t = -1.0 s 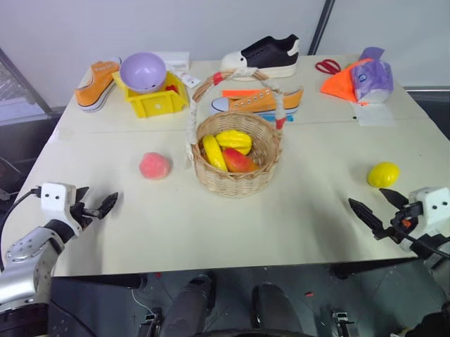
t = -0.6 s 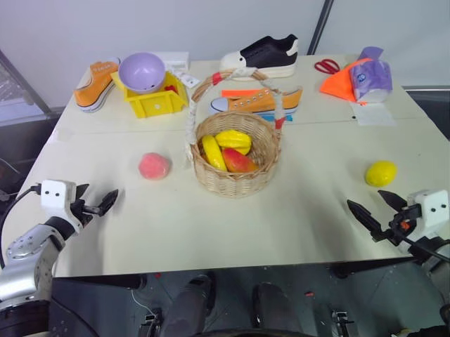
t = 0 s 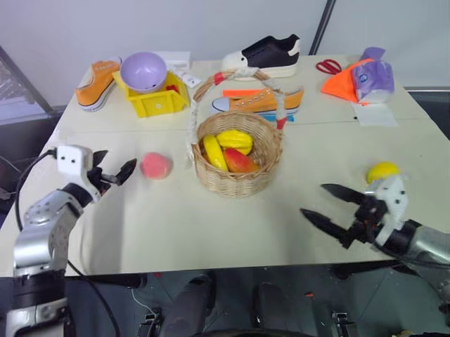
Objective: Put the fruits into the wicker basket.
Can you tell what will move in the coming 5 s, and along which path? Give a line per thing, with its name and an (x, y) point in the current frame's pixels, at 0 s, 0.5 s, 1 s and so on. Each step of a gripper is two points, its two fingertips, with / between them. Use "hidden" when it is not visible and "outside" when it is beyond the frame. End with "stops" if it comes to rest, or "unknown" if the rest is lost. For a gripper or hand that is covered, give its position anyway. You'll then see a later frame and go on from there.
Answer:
pink peach: (154, 166) (154, 166) (150, 164) (213, 150) (247, 147) (254, 148) (260, 150) (255, 150) hidden (255, 150) (257, 144)
yellow lemon: (382, 175) (382, 175) (382, 175) (382, 175) (383, 175) (386, 174) (388, 174) (302, 152) (228, 144) (224, 143) (229, 134)
left gripper: (108, 150)/(136, 159) (146, 154)/(169, 166) (141, 155)/(162, 167) (206, 138)/(227, 159) (239, 136)/(256, 164) (252, 151)/(266, 184) (264, 166)/(276, 204) (192, 141)/(209, 168) (172, 150)/(191, 175) (181, 152)/(199, 178) (193, 147)/(212, 174)
right gripper: (300, 209)/(321, 185) (254, 219)/(269, 185) (257, 224)/(271, 187) (292, 194)/(314, 168) (322, 180)/(349, 162) (347, 177)/(373, 162) (373, 173)/(398, 162) (282, 158)/(309, 141) (210, 150)/(236, 128) (255, 150)/(279, 125) (271, 116)/(280, 112)

